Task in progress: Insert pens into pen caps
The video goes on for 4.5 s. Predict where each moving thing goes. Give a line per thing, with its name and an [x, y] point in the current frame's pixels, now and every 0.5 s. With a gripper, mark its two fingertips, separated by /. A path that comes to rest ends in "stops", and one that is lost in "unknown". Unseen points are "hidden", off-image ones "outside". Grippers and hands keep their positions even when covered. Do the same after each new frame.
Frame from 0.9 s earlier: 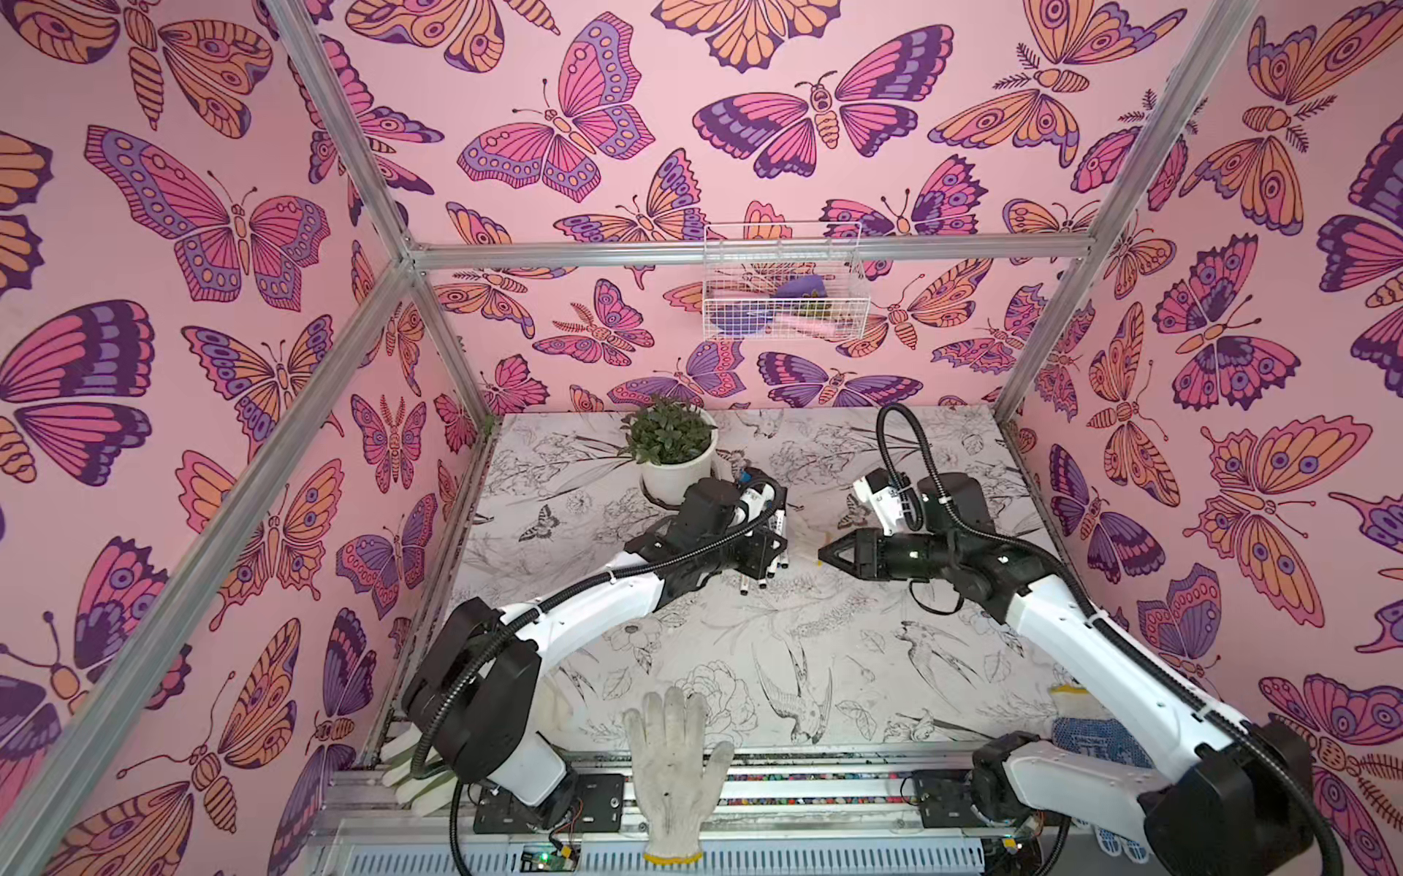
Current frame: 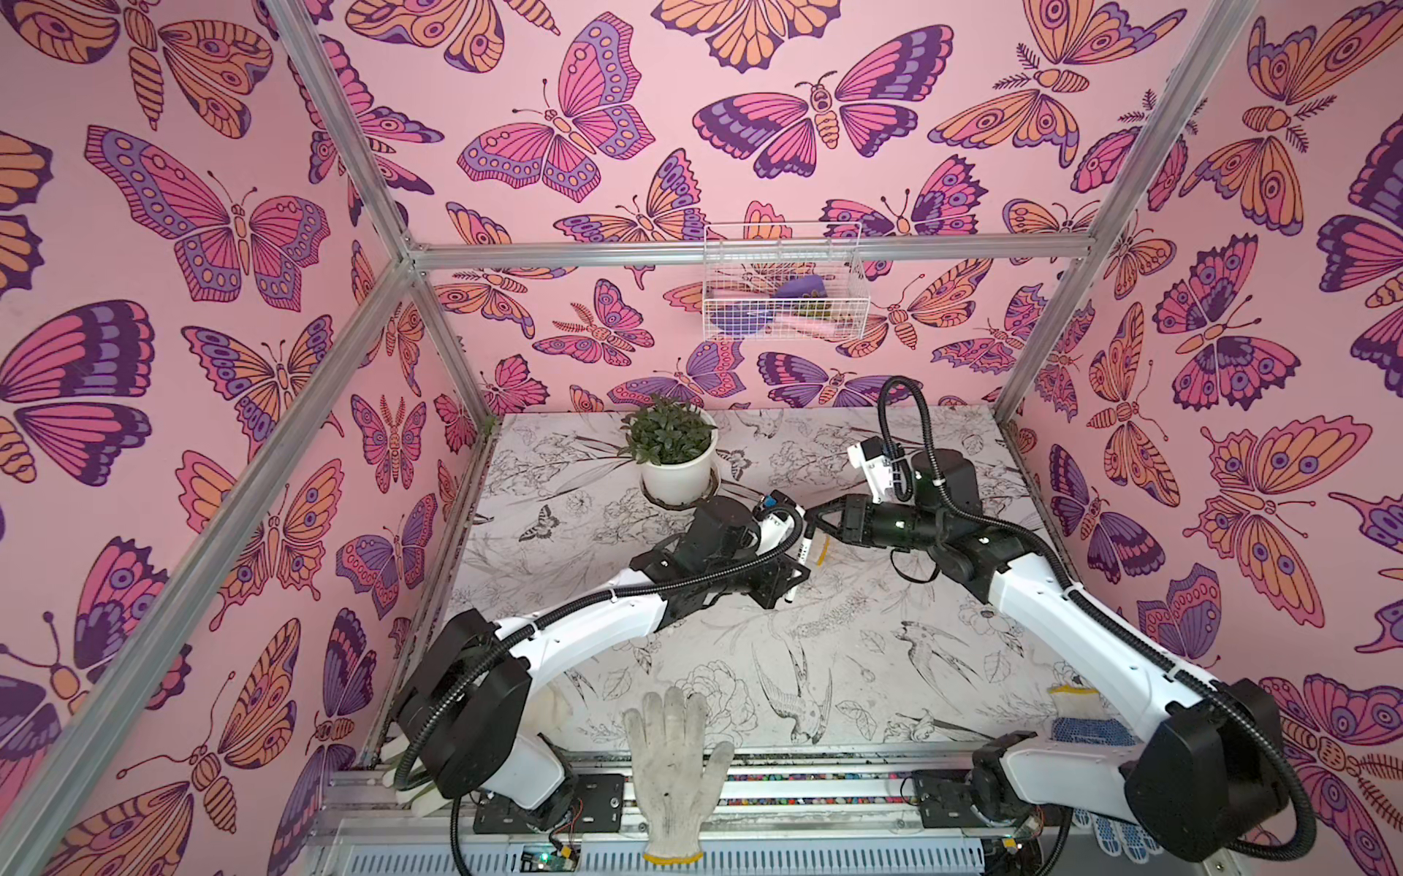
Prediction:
robot's left gripper: [804, 571]/[809, 574] [801, 573]/[805, 576] [814, 569]/[818, 572] [809, 552]/[814, 553] [793, 552]/[819, 558] [738, 511]/[775, 518] [510, 566]/[569, 548] [522, 564]/[576, 549] [538, 546]/[591, 538] [542, 540]/[595, 536]
robot's right gripper: [806, 514]/[813, 515] [806, 520]/[808, 520] [817, 517]/[821, 517] [848, 511]/[877, 524] [858, 510]/[886, 524] [906, 524]/[948, 538] [953, 554]/[1005, 565] [919, 536]/[974, 542] [913, 530]/[964, 534] [911, 530]/[963, 534]

